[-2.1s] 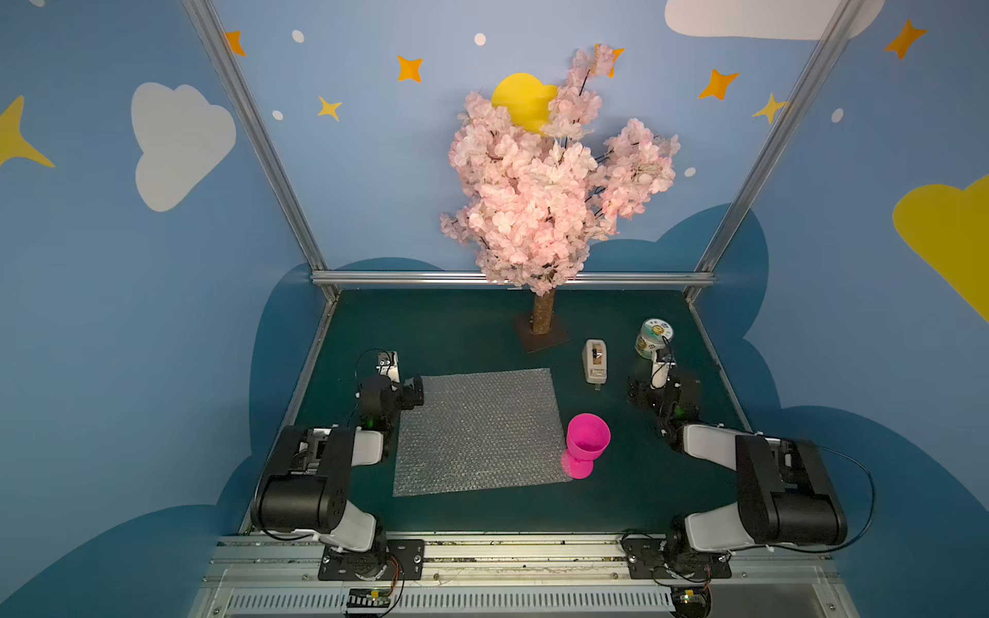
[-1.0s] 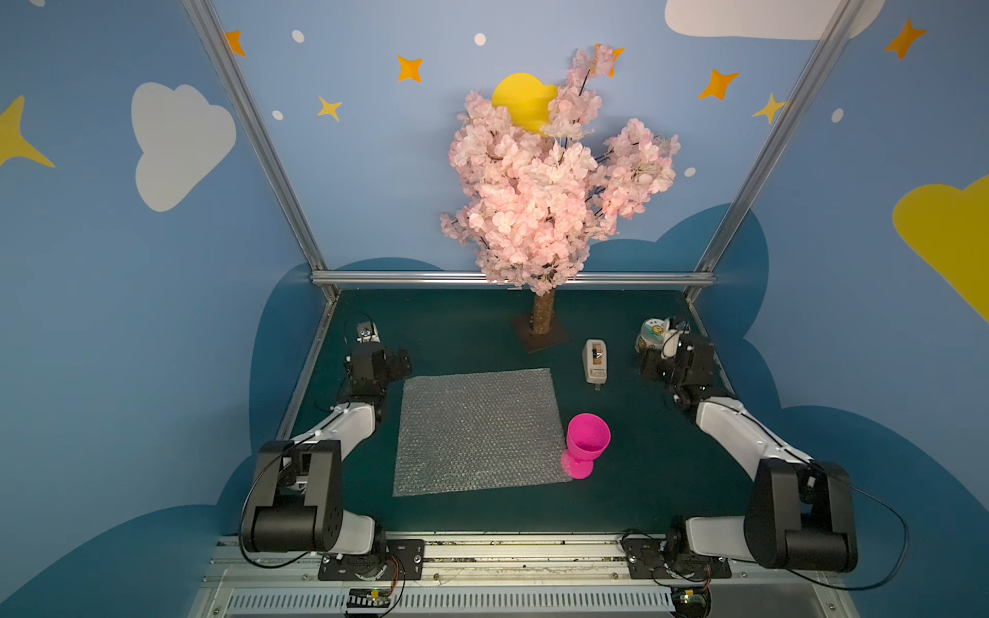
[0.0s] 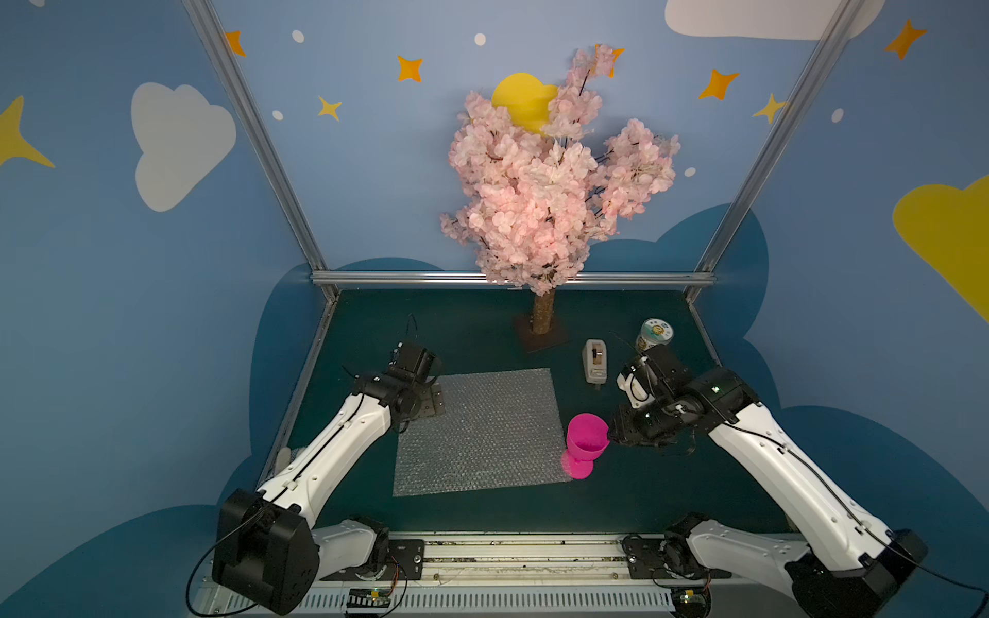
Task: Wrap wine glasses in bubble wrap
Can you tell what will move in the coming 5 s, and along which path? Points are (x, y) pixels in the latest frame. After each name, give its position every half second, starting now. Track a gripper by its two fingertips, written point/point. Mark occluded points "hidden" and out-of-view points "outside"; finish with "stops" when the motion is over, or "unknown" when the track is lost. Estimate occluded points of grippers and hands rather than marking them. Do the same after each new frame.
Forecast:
pink plastic wine glass: (586, 443) (586, 443) (592, 434) (586, 429) (579, 425) (577, 419) (575, 415) (575, 409) (525, 402) (470, 405) (454, 430)
robot's left gripper: (392, 411)/(432, 402) (417, 407)/(458, 407) (474, 416)/(505, 432) (535, 419)/(559, 441) (548, 421)/(564, 438) (539, 416)/(557, 437) (545, 417)/(561, 435) (556, 431)/(558, 433) (538, 425)/(540, 427) (466, 444)/(468, 444) (453, 457)/(456, 456)
robot's right gripper: (609, 435)/(627, 436) (602, 433)/(614, 433) (610, 427)/(610, 427) (615, 412)/(615, 412) (601, 415)/(602, 415) (597, 408)/(597, 408) (592, 407)/(593, 407) (593, 400)/(593, 400) (582, 376)/(600, 381) (576, 382)/(594, 388) (534, 396)/(552, 400)

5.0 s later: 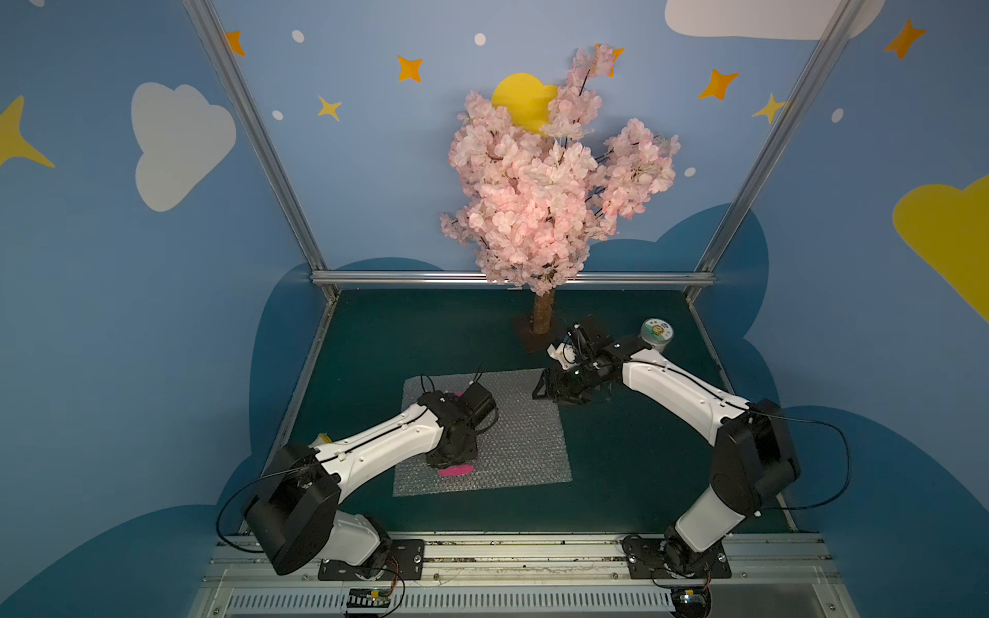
clear bubble wrap sheet: (481, 431) (481, 431) (481, 431) (481, 431) (481, 431) (481, 431) (481, 431) (483, 431) (490, 431) (497, 430) (504, 428)
robot's left gripper: (453, 457)/(456, 456) (452, 462)/(454, 462) (452, 460)/(455, 460) (447, 462)/(457, 461) (426, 441)/(449, 436) (389, 453)/(408, 443) (395, 442)/(410, 434) (407, 440)/(407, 439) (417, 435)/(418, 435) (438, 430)/(438, 430) (461, 424)/(461, 424)
robot's right gripper: (534, 396)/(552, 400) (525, 403)/(543, 406) (523, 404)/(541, 407) (523, 405)/(541, 407) (520, 404)/(538, 406) (503, 417)/(520, 416) (497, 419)/(514, 418) (494, 423)/(510, 422) (477, 428)/(489, 428) (469, 435)/(477, 435) (475, 435)/(485, 436)

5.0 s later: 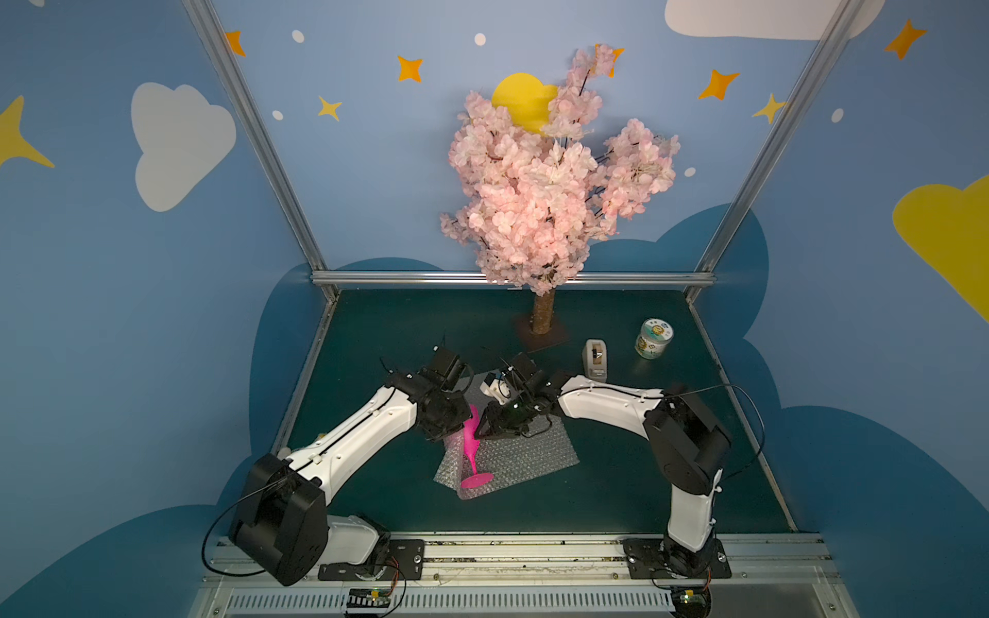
robot's left gripper: (459, 425)/(460, 425) (467, 419)/(467, 419) (469, 420)/(469, 420) (449, 424)/(472, 411) (427, 433)/(460, 420) (453, 415)/(486, 408) (458, 418)/(492, 413) stops
robot's right gripper: (475, 436)/(485, 437) (469, 429)/(477, 430) (465, 438)/(470, 439) (471, 439)/(471, 439) (481, 431)/(481, 431) (495, 427)/(497, 428) (499, 428)/(501, 429) (511, 433)/(518, 435) (517, 421)/(522, 422) (499, 433)/(501, 433) (496, 438)/(497, 438)

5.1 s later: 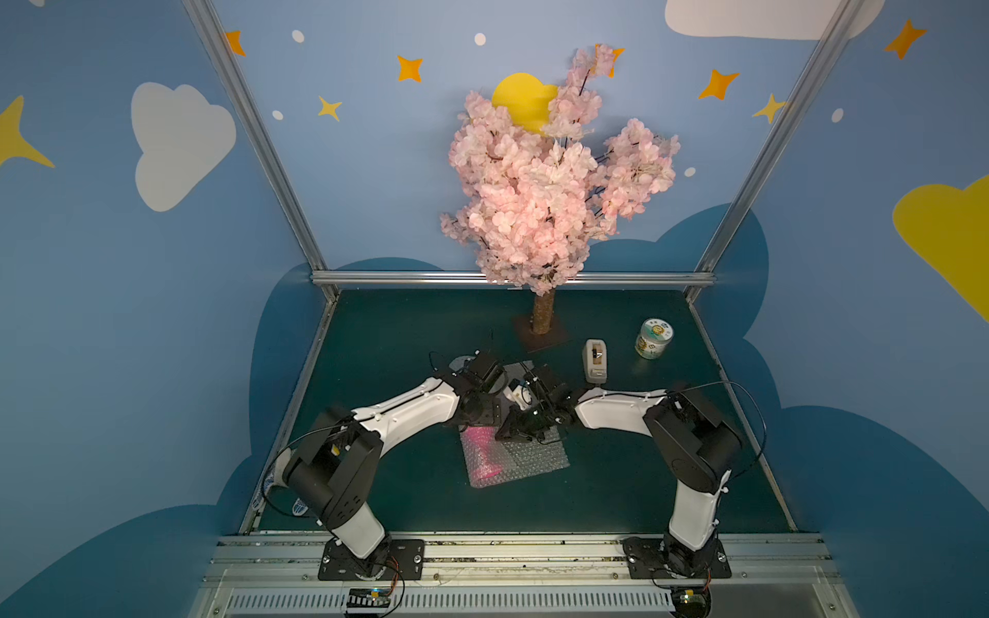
robot's left gripper: (459, 416)/(492, 415) (458, 416)/(490, 414) (459, 415)/(490, 414) (458, 415)/(489, 415) (458, 416)/(489, 415) (458, 417)/(489, 415) (458, 418)/(489, 415) (456, 418)/(489, 414) (453, 412)/(490, 403) (443, 406)/(479, 396) (450, 410)/(484, 402)
robot's right gripper: (496, 438)/(498, 438) (491, 435)/(493, 435) (503, 422)/(504, 423) (493, 420)/(498, 423) (504, 438)/(516, 441) (482, 449)/(503, 441) stops

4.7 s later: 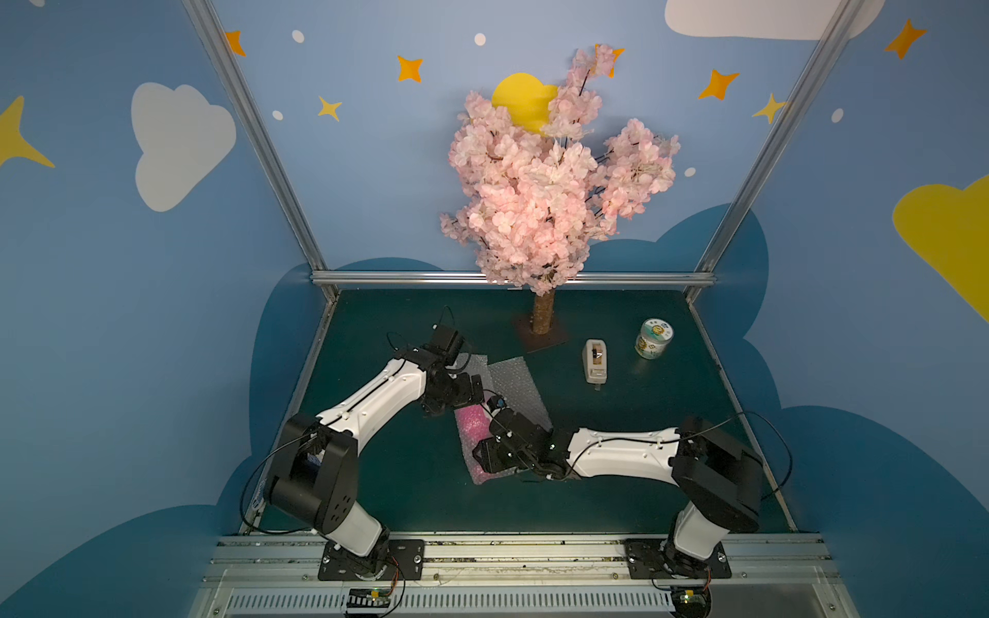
robot's left gripper: (445, 409)/(481, 399) (456, 415)/(490, 410) (461, 409)/(494, 406) (459, 407)/(493, 405) stops
robot's right gripper: (475, 451)/(492, 446) (479, 449)/(496, 445) (487, 439)/(508, 434) (546, 418)/(566, 420) (532, 407)/(549, 408) (521, 406)/(533, 409) (523, 416)/(524, 416) (503, 411)/(505, 411) (490, 415)/(493, 415) stops

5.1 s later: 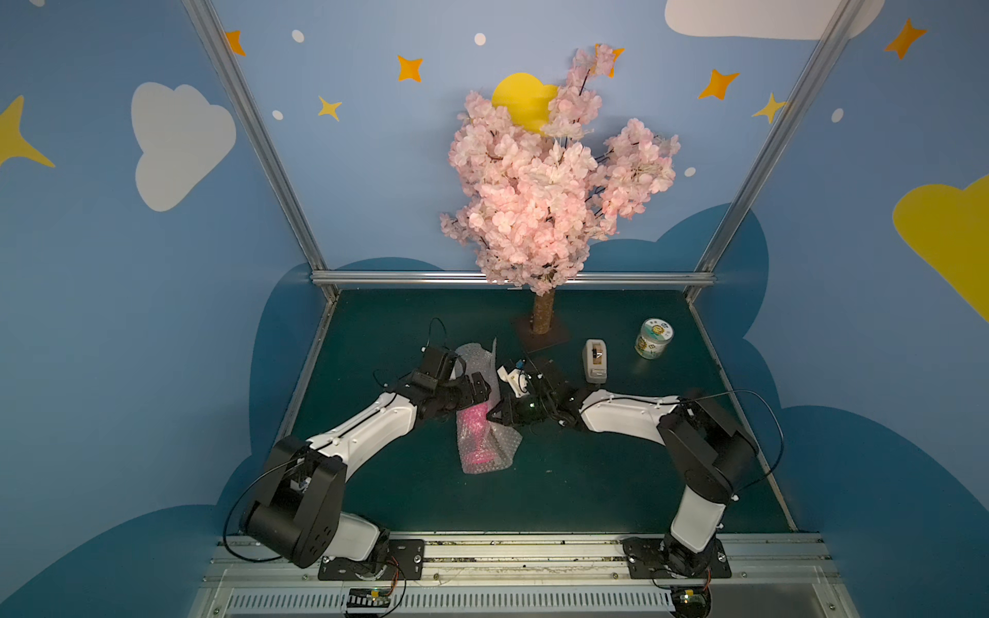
robot's right gripper: (487, 417)/(488, 417) (483, 415)/(484, 415) (477, 415)/(478, 415) (473, 417)/(478, 417) (491, 408)/(497, 407) (478, 421)/(481, 421) (482, 419)/(487, 419) (558, 384)/(568, 390) (604, 395)/(613, 403) stops

